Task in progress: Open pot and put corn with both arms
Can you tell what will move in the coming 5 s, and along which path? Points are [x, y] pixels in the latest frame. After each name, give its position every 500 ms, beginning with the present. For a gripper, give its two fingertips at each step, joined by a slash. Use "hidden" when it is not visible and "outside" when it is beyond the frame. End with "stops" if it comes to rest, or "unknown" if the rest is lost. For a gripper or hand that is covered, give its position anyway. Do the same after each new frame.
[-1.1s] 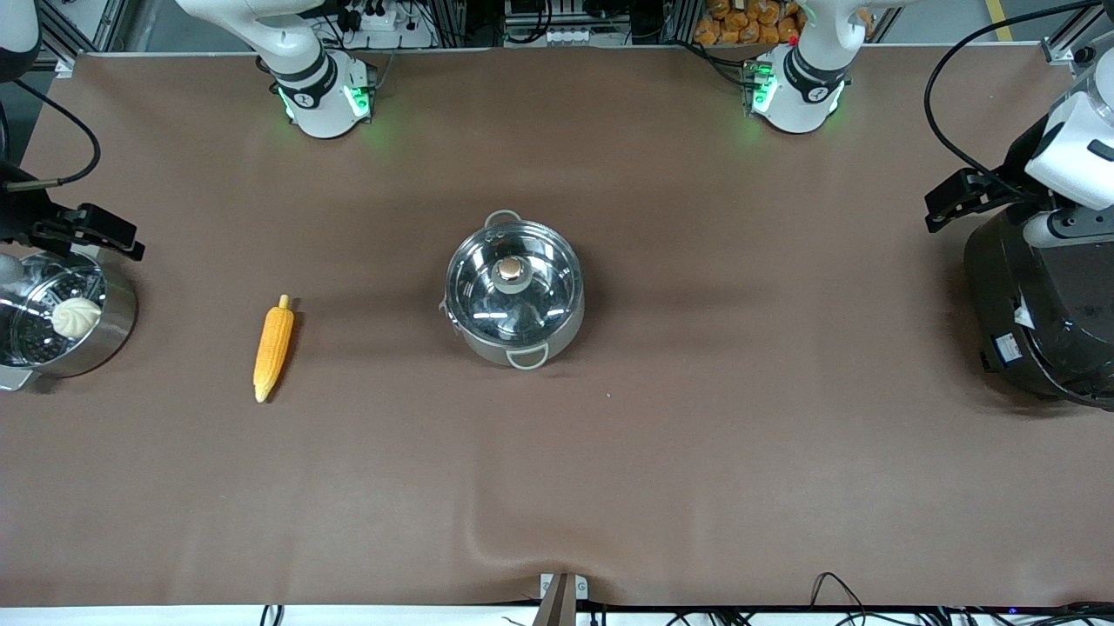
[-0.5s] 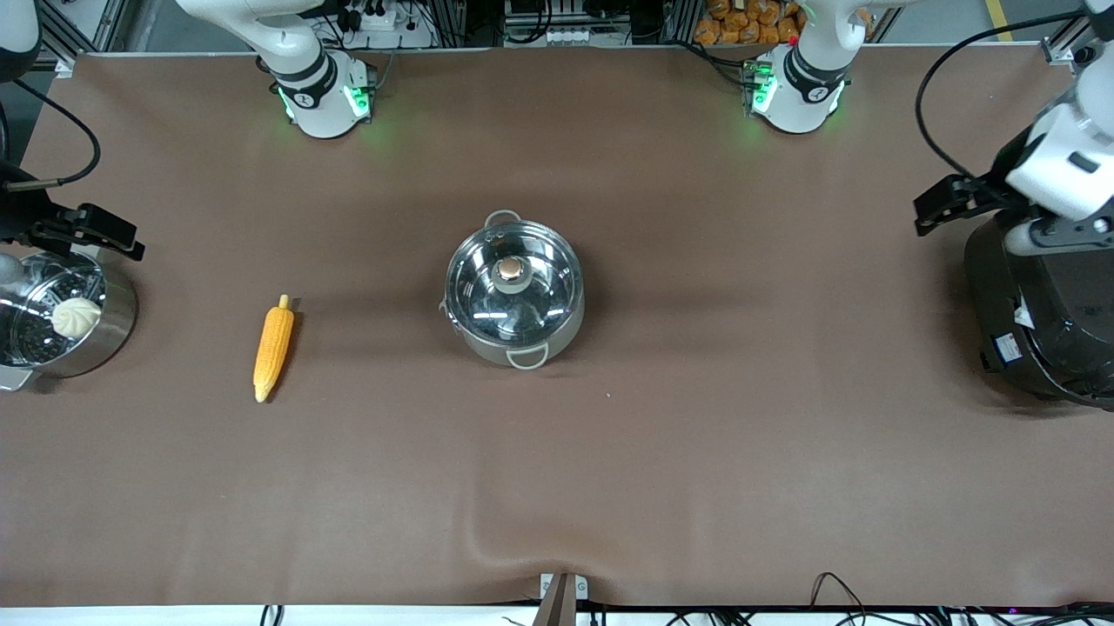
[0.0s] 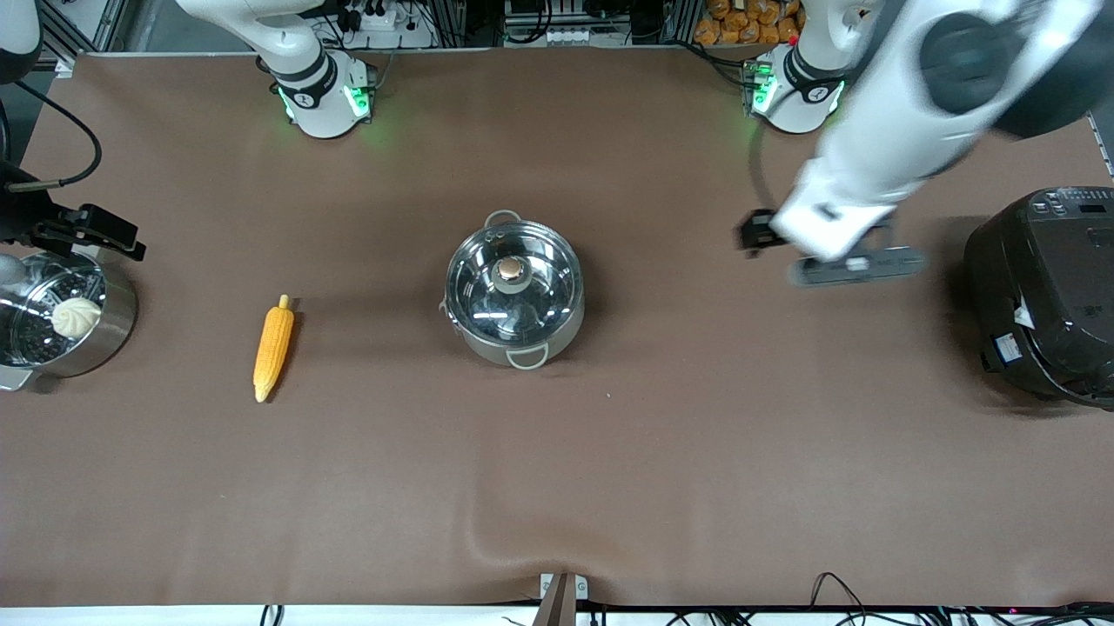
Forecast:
yellow corn cob: [273, 348] [273, 348] [273, 348] [273, 348] [273, 348] [273, 348] [273, 348] [275, 348] [266, 346] [282, 335] [352, 316]
glass pot lid with knob: [513, 282] [513, 282] [513, 282] [513, 282] [513, 282] [513, 282] [513, 282] [513, 281] [583, 289] [712, 312] [800, 329]
robot's left gripper: [748, 253]/[814, 246] [572, 268]/[628, 251] [510, 280]/[558, 258] [493, 279]/[539, 257] [494, 285]/[535, 266] [488, 280]/[524, 265] [493, 279]/[519, 267] [495, 279]/[519, 268] [540, 266]/[567, 253] [721, 323]/[749, 309] [790, 326]/[815, 316]
robot's right gripper: [73, 252]/[140, 254] [91, 269]/[156, 272] [145, 338]/[203, 341] [193, 362]/[246, 364] [235, 353]/[282, 355] [239, 355]/[284, 355] [246, 353]/[290, 352] [264, 353]/[285, 353] [266, 354]/[284, 353] [236, 345]/[257, 344] [348, 318]/[370, 320]

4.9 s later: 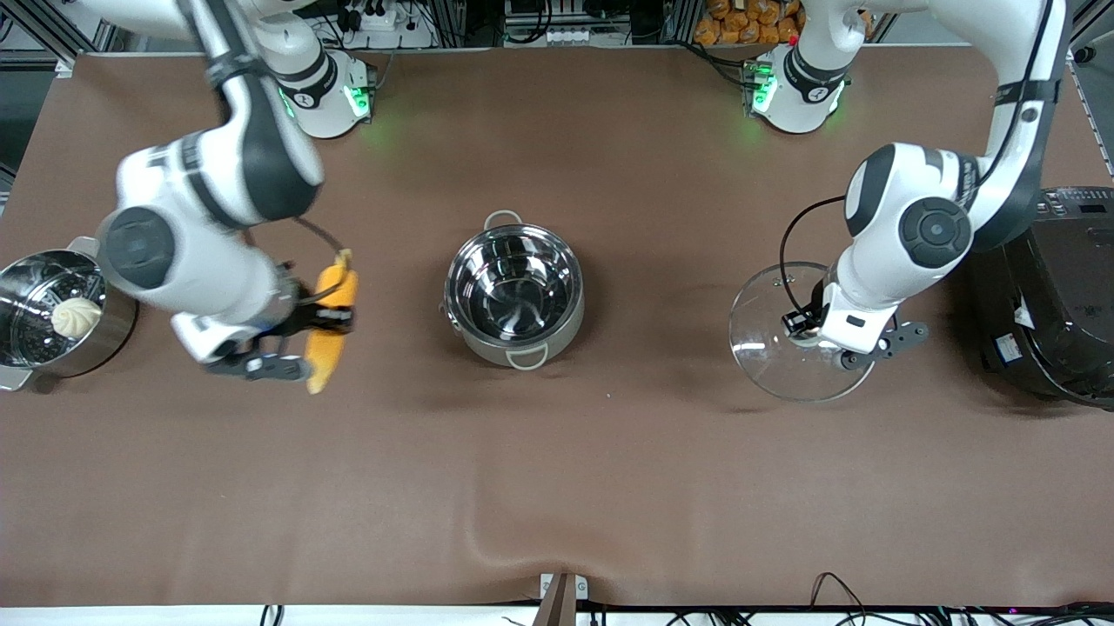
yellow corn cob: [329, 323] [436, 290] [502, 280] [515, 287] stops
glass pot lid with knob: [802, 332] [790, 316] [783, 311] stops
robot's left gripper: [792, 331]/[817, 320] [782, 314]/[804, 304] [775, 307]/[796, 298] [782, 327]/[824, 308] [854, 327]/[909, 308] [882, 296]/[944, 279] [885, 291]/[948, 274] [889, 289]/[953, 272] [928, 238]/[996, 221] [921, 225]/[991, 213] [925, 222]/[997, 216]
robot's right gripper: [321, 327]/[343, 328] [429, 294]/[451, 296] [493, 279]/[513, 281] [506, 286]/[525, 288] [505, 286]/[529, 287] [492, 284]/[541, 286] [436, 287]/[490, 296] [229, 282]/[292, 284] [107, 277]/[172, 273] [35, 258]/[108, 254] [38, 231]/[110, 227]

